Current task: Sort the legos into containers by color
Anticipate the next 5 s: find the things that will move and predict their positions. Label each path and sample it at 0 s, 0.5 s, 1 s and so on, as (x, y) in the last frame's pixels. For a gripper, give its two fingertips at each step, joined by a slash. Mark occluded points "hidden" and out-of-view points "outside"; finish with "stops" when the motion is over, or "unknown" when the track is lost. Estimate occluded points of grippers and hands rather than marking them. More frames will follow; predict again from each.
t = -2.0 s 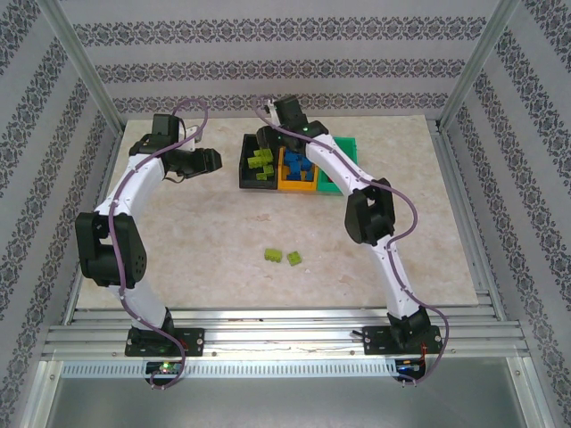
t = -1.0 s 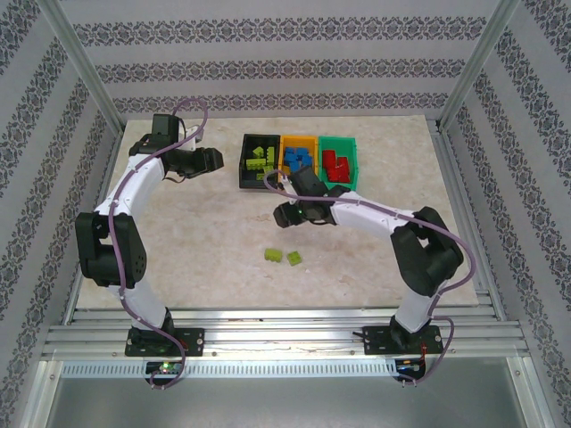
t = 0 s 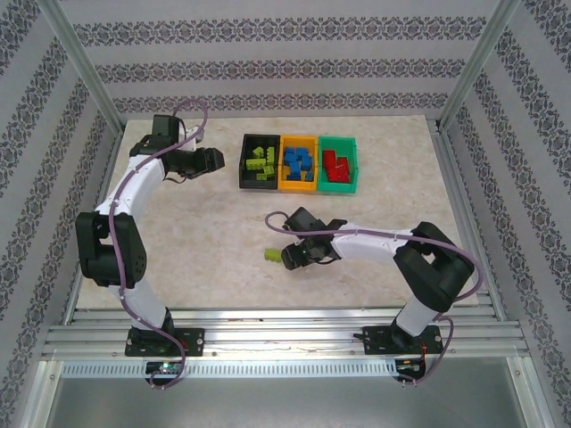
robot's left gripper: (209, 168)/(222, 164) (209, 168)/(222, 164) (209, 168)/(222, 164) (209, 168)/(222, 164) (209, 168)/(222, 164) (209, 168)/(222, 164) (212, 169)/(225, 165) (232, 179)/(246, 177) (250, 221)/(265, 222) (264, 244)/(279, 248) (264, 247)/(282, 253)
robot's right gripper: (288, 260)/(302, 255) (288, 259)/(298, 255) (282, 239)/(292, 236) (270, 182)/(279, 180) (250, 157)/(264, 154) (266, 179)/(281, 176) (306, 208)/(322, 205) (353, 226)/(369, 229) (362, 228)/(377, 232) stops

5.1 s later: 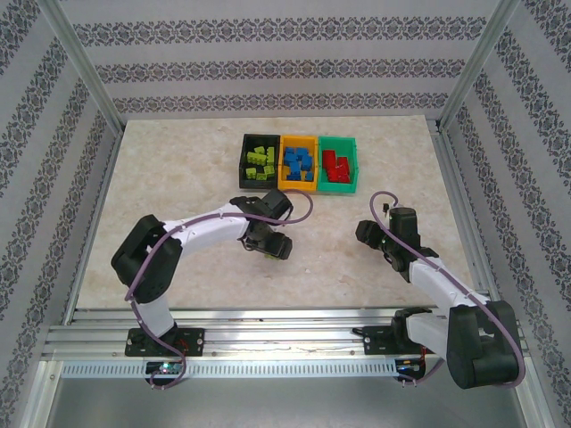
larger lime green lego brick: (273, 255) hidden hidden hidden hidden hidden hidden (252, 143) stops
robot's left gripper: (265, 247)/(283, 254) (262, 247)/(282, 255) (263, 253)/(282, 260) (271, 246)/(283, 251) (262, 198)/(275, 200) (256, 155)/(270, 154) (255, 152)/(272, 151) (226, 189)/(245, 187) (170, 204)/(195, 192) (149, 206)/(175, 191) (142, 218)/(169, 204)
robot's right gripper: (361, 227)/(375, 231) (360, 227)/(375, 232) (360, 227)/(375, 232) (360, 227)/(375, 232) (359, 226)/(374, 231) (360, 225)/(374, 230) (360, 226)/(375, 231) (359, 227)/(374, 231) (367, 198)/(385, 203) (393, 184)/(425, 195) (397, 195)/(428, 206)

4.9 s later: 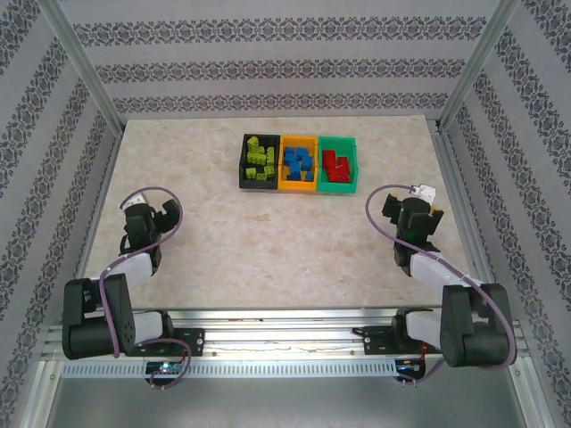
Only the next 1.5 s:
robot's left gripper: (142, 219)/(169, 204) (144, 212)/(171, 200) (146, 208)/(174, 198) (148, 206)/(177, 198)
robot's right gripper: (398, 196)/(429, 207) (393, 191)/(424, 201) (377, 197)/(407, 201) (374, 195)/(405, 198)

